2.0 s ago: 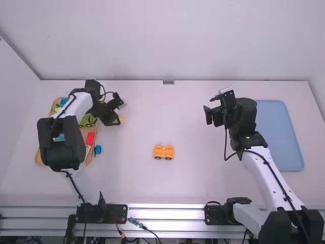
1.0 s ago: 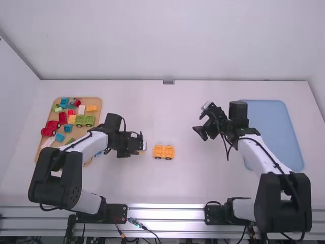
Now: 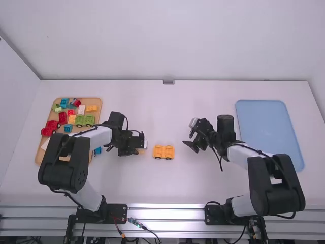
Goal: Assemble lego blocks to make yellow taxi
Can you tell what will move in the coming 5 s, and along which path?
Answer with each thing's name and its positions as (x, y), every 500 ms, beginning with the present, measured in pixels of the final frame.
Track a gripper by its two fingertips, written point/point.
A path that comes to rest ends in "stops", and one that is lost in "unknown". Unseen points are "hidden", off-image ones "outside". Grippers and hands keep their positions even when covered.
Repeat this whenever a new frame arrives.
robot's left gripper: (138, 147)/(138, 152) (139, 142)/(138, 159) (140, 137)/(139, 156) (139, 136)/(139, 155) (141, 138)/(136, 158) (143, 136)/(141, 156) (143, 139)/(142, 160) (144, 138)/(142, 158) (144, 138)/(142, 158) (143, 140)/(140, 159) (144, 143)/(141, 162)
robot's right gripper: (183, 141)/(192, 123) (183, 144)/(192, 127) (183, 144)/(192, 126) (179, 146)/(186, 127) (174, 155)/(178, 135) (170, 160)/(171, 140) (168, 158)/(169, 139) (168, 160)/(171, 142) (162, 161)/(165, 142) (162, 161)/(165, 142) (161, 158)/(164, 140)

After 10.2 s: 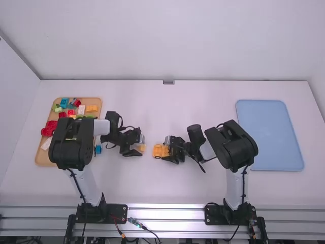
small yellow brick: (142, 148) (142, 147) (142, 146) (143, 146) (146, 144) (149, 146) (152, 148) (155, 148) (157, 149) stops
robot's left gripper: (143, 142)/(142, 155) (144, 140)/(143, 151) (144, 143)/(144, 149) (144, 144)/(144, 148) (148, 141)/(147, 146) (152, 143)/(152, 149) (158, 146)/(158, 151) (159, 143)/(159, 148) (158, 145)/(158, 150) (162, 146)/(162, 151) (162, 146)/(162, 151)

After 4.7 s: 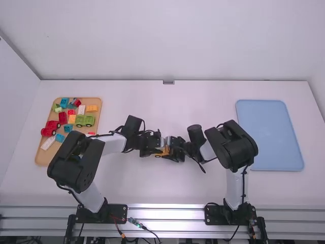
robot's left gripper: (162, 146)/(162, 151) (162, 146)/(162, 151) (161, 145)/(161, 150) (160, 145)/(161, 151) (160, 145)/(160, 150) (160, 144)/(160, 151) (158, 136)/(160, 155) (153, 135)/(155, 154) (157, 140)/(157, 142) (158, 145)/(158, 145) (159, 146)/(159, 146)

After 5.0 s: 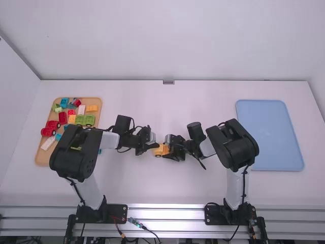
robot's left gripper: (159, 146)/(159, 146) (162, 148)/(162, 148) (164, 148)/(164, 148) (164, 148)/(164, 148) (160, 150)/(160, 150) (146, 129)/(149, 136) (141, 121)/(150, 139) (131, 109)/(146, 122) (88, 87)/(110, 91) (45, 100)/(68, 97) (59, 111)/(78, 111)
robot's right gripper: (163, 156)/(164, 145) (163, 156)/(164, 145) (165, 155)/(166, 144) (165, 155)/(166, 144) (165, 155)/(166, 144) (165, 155)/(166, 143) (165, 158)/(166, 140) (171, 157)/(175, 139) (178, 145)/(186, 129) (177, 146)/(185, 129) (175, 145)/(182, 128)

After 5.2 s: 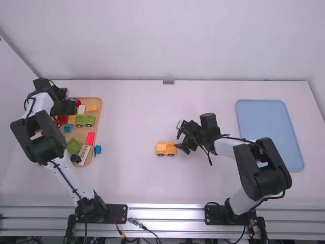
yellow rectangular brick: (72, 119) (72, 119) (72, 119) (72, 119) hidden hidden hidden hidden (82, 101) (107, 97) (138, 88)
robot's left gripper: (61, 112)/(76, 111) (62, 115)/(75, 114) (65, 118)/(75, 118) (65, 119)/(76, 119) (67, 120)/(78, 121) (69, 121)/(76, 122) (69, 122)/(76, 122) (70, 119)/(74, 120) (72, 111)/(77, 111) (107, 99)/(109, 101) (141, 90)/(144, 94)
robot's right gripper: (175, 145)/(182, 128) (175, 145)/(182, 127) (174, 144)/(182, 126) (174, 143)/(182, 126) (174, 143)/(182, 126) (174, 143)/(182, 126) (174, 143)/(182, 126) (176, 142)/(184, 125) (173, 129)/(183, 112) (169, 119)/(180, 104) (168, 117)/(178, 103)

